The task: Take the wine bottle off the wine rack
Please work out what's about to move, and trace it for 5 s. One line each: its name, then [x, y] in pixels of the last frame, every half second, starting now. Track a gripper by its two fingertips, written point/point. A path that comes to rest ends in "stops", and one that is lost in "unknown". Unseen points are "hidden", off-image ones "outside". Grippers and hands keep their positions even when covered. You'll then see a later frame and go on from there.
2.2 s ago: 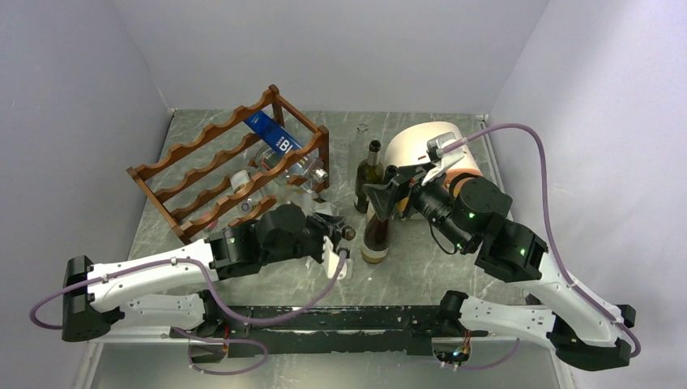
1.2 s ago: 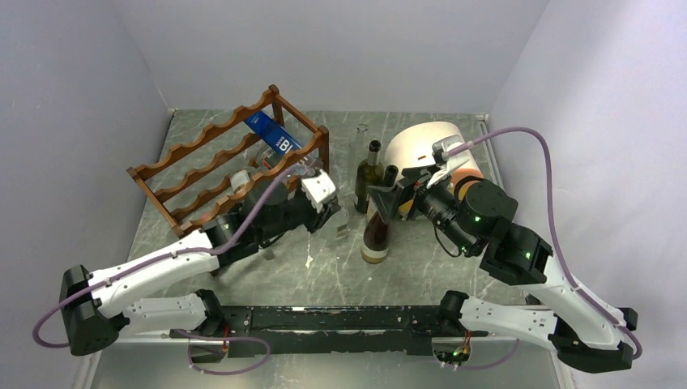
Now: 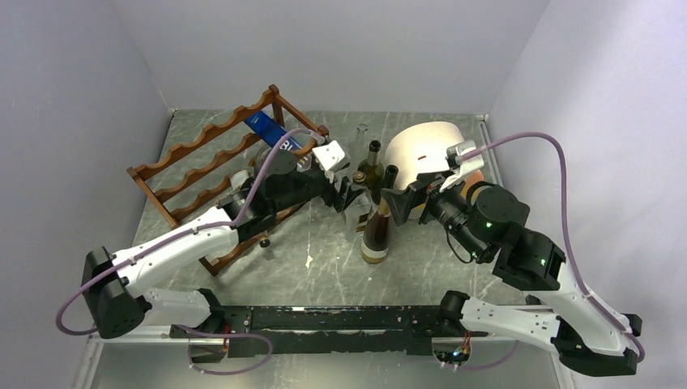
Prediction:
robot's left gripper: [350, 164]/[366, 187] [277, 126]/[306, 145] [209, 128]/[242, 135] [196, 137]/[229, 142] [193, 137]/[226, 141] [194, 137]/[231, 142] [195, 137]/[231, 142] [197, 137]/[232, 142] stops
robot's right gripper: [382, 188]/[416, 174] [367, 178]/[403, 160] [310, 172]/[342, 149] [291, 194]/[315, 171] [295, 184]/[316, 163] [300, 184]/[321, 165] [298, 174]/[319, 157] [294, 170]/[310, 156] [297, 176]/[314, 162] [302, 183]/[320, 169] [298, 189]/[322, 167]

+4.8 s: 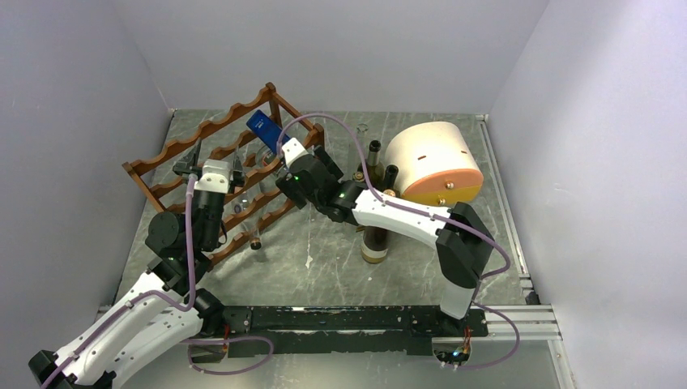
blue square bottle: [283, 146] [282, 145] [282, 144] [287, 148] [294, 158] [292, 169] [295, 178] [300, 189] [313, 201] [318, 203] [320, 217]
robot's left gripper: [202, 137]/[236, 143] [202, 137]/[236, 143] [203, 137]/[237, 143] [218, 136]/[250, 146] [226, 137]/[256, 148] [227, 137]/[257, 148] [230, 138]/[259, 149] [243, 139]/[271, 155] [253, 140]/[279, 158] [254, 147]/[280, 164] [256, 151]/[283, 168]
robot's right gripper: [298, 189]/[322, 168] [298, 186]/[321, 164] [303, 177]/[317, 163] [304, 183]/[319, 168] [308, 193]/[326, 181] [307, 206]/[325, 195] [313, 216]/[331, 203] [319, 226]/[337, 212] [328, 234]/[346, 220] [337, 241]/[355, 227] [343, 258]/[359, 242]

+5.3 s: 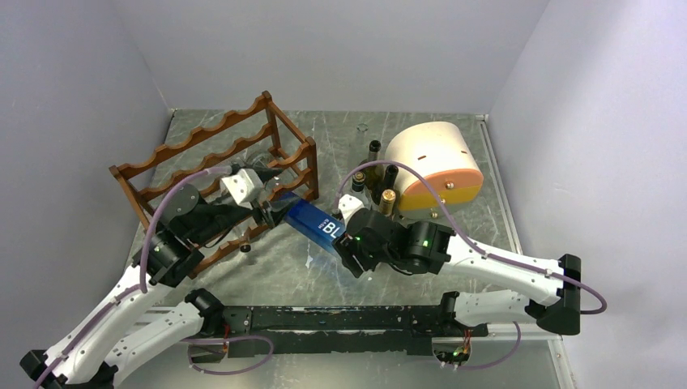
blue square bottle: [321, 228] [319, 237] [313, 236] [310, 235] [308, 241] [312, 244] [321, 238] [331, 236] stops
robot's left gripper: [283, 170]/[300, 194] [305, 221]/[308, 258] [323, 240]/[320, 276] [325, 231]/[330, 253] [316, 230]/[323, 250] [305, 231]/[317, 251] [315, 219]/[331, 237] [326, 224]/[339, 242] [329, 224]/[341, 243] [317, 211]/[336, 242] [299, 184]/[321, 220]
robot's right gripper: [345, 261]/[361, 244] [342, 269]/[358, 253] [336, 267]/[353, 254] [338, 267]/[355, 254] [327, 257]/[350, 237] [332, 201]/[364, 178] [355, 191]/[388, 169] [349, 198]/[382, 177] [344, 199]/[377, 178] [332, 190]/[367, 169] [343, 130]/[379, 116]

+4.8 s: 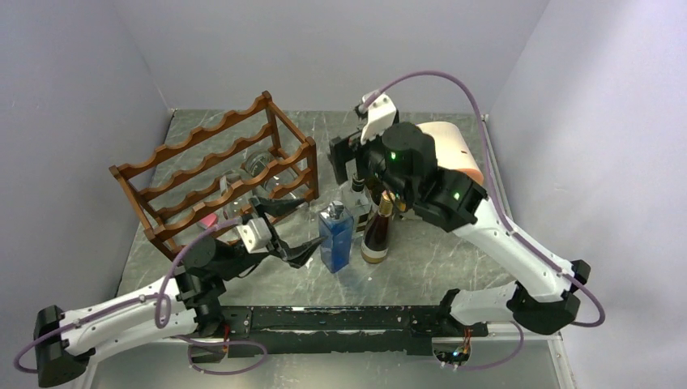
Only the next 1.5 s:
robot's left gripper: [306, 198]/[326, 232] [278, 126]/[306, 157] [161, 54]/[200, 63] [162, 78]/[208, 93]
robot's right gripper: [329, 154]/[366, 136] [394, 100]/[430, 97] [451, 99]/[491, 105] [458, 102]/[500, 105]

